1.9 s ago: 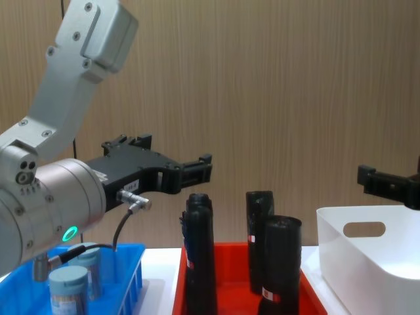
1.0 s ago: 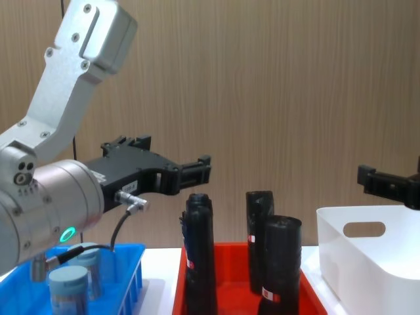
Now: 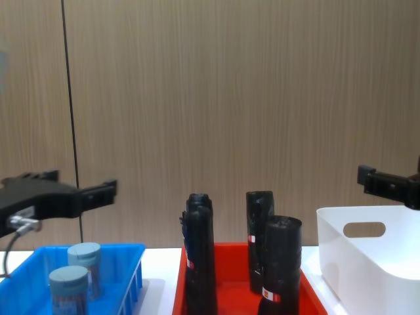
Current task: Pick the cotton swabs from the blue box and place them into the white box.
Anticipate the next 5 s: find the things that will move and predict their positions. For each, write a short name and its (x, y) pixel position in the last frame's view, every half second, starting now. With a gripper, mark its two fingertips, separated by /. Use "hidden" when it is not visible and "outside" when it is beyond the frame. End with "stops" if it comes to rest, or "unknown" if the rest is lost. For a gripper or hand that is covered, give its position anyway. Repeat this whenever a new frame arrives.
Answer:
cotton swab jar with blue lid: (70, 297) (70, 297) (70, 297) (70, 297) (70, 297) (70, 297) (70, 296) (71, 294) (72, 284) (83, 254) (106, 218)
left gripper: (113, 186)/(54, 176) (70, 215)/(10, 211) (62, 242)/(5, 238) (70, 255)/(18, 252) (77, 269)/(30, 265) (84, 278)/(44, 273) (89, 281)/(55, 275) (94, 281)/(64, 274) (94, 270)/(64, 264) (104, 240)/(73, 235) (125, 205)/(94, 197)

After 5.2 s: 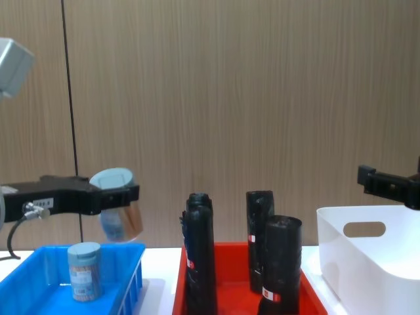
cotton swab jar with blue lid: (117, 205) (148, 190) (180, 192) (201, 205) (203, 208) (204, 210) stops
left gripper: (135, 193)/(103, 184) (163, 177)/(131, 167) (192, 176)/(165, 165) (207, 188)/(185, 173) (207, 191)/(186, 175) (207, 193)/(186, 177) stops
right gripper: (362, 174)/(419, 164) (362, 174)/(419, 164) (362, 174)/(419, 164) (362, 174)/(419, 164) (350, 180)/(404, 164) (337, 186)/(389, 164) (324, 192)/(373, 164) (306, 216)/(344, 183) (269, 237)/(304, 200) (237, 244)/(271, 206) (208, 247)/(240, 209)

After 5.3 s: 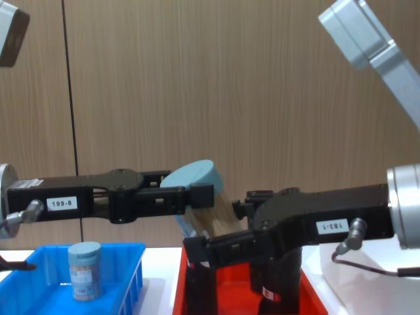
cotton swab jar with blue lid: (204, 213) (196, 217) (193, 215) (196, 211) (206, 209) (249, 206) (313, 189) (370, 175) (391, 179) hidden hidden
right gripper: (190, 249)/(221, 211) (186, 248)/(209, 218) (184, 245)/(204, 218) (187, 240)/(206, 214) (198, 236)/(217, 212) (241, 232)/(259, 209) (304, 212)/(322, 193) (358, 195)/(378, 181) (380, 198)/(401, 186) (380, 204)/(407, 189) (381, 210)/(413, 192)

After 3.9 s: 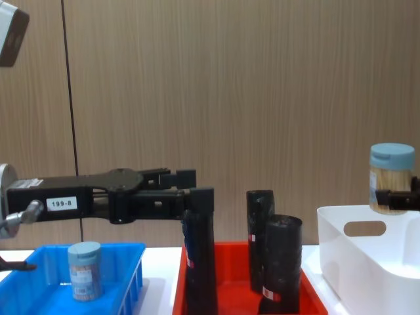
left gripper: (208, 199)/(190, 179) (208, 199)/(190, 179) (208, 199)/(190, 179) (208, 199)/(190, 179) (218, 203)/(193, 181) (227, 206)/(195, 184) (234, 206)/(194, 183) (235, 200)/(188, 177) (229, 189)/(177, 167) (219, 174)/(163, 154) (211, 163)/(151, 143)
right gripper: (380, 197)/(400, 185) (380, 203)/(406, 188) (381, 209)/(411, 191) (381, 215)/(417, 194) (374, 213)/(413, 192) (367, 211)/(408, 190) (359, 204)/(406, 185) (357, 191)/(411, 176) (361, 178)/(418, 167) (362, 174)/(419, 164) (362, 174)/(419, 164)

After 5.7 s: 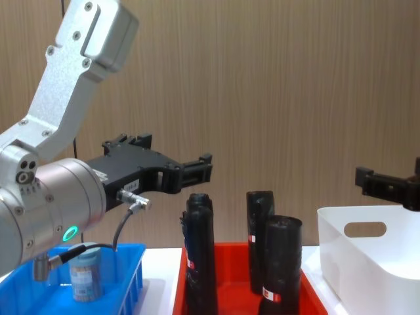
black garbage bag roll: (281, 272) (281, 272) (281, 272) (281, 272) (281, 272) (281, 272) (281, 272) (289, 248) (302, 210) (315, 171) (345, 140)
right gripper: (360, 176)/(419, 166) (343, 185)/(398, 174) (319, 206)/(371, 193) (295, 227)/(343, 211) (279, 242)/(323, 225) (274, 247)/(314, 230) (267, 245)/(298, 231) (276, 220)/(300, 208) (292, 179)/(315, 169) (307, 138)/(330, 130) (338, 106)/(361, 100)

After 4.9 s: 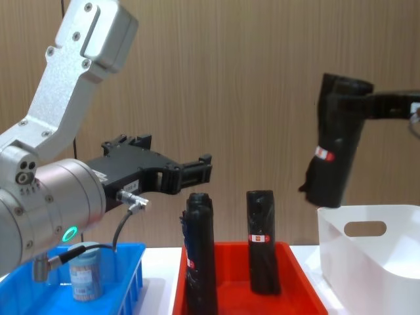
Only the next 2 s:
black garbage bag roll: (337, 140) (377, 140) (394, 166) (391, 244) (388, 245)
right gripper: (331, 105)/(353, 99) (369, 108)/(391, 102) (385, 135)/(407, 127) (381, 154)/(419, 147) (380, 156)/(419, 149)

